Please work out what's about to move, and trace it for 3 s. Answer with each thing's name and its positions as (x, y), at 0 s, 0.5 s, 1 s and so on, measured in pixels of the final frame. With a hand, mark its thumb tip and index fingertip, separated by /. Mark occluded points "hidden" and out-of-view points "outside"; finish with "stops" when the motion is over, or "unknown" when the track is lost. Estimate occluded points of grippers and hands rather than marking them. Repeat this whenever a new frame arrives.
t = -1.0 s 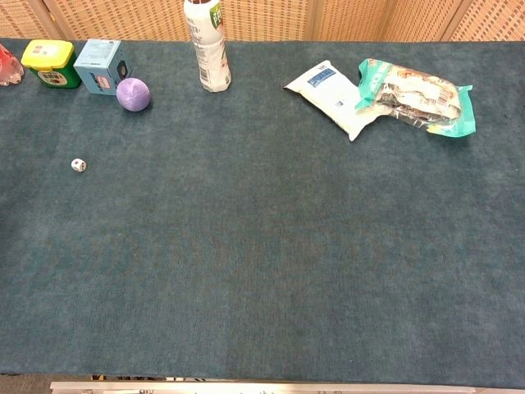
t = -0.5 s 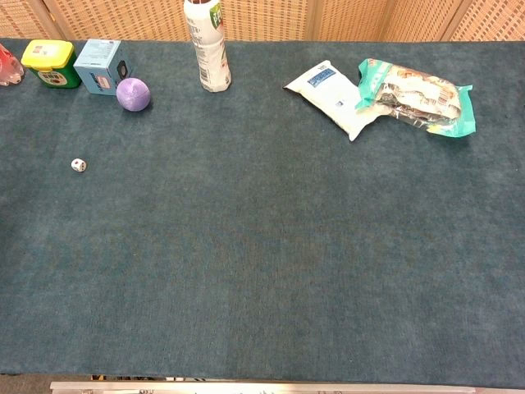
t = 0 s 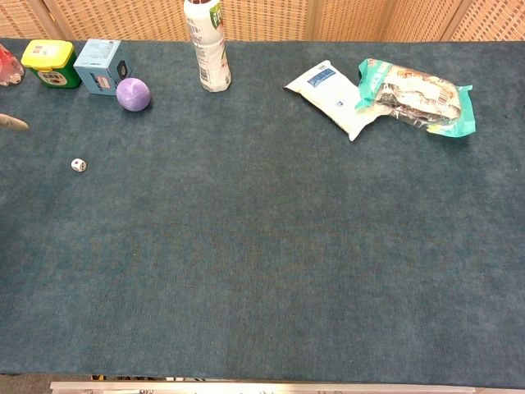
small white die: (79, 165) (79, 165) (79, 165) (80, 165) (93, 165) (98, 167) (98, 167)
robot hand: (0, 143)/(28, 126) (37, 159)/(71, 149) (38, 168)/(68, 159) (45, 170)/(73, 163) (58, 165)/(86, 157) (55, 148)/(85, 135) outside

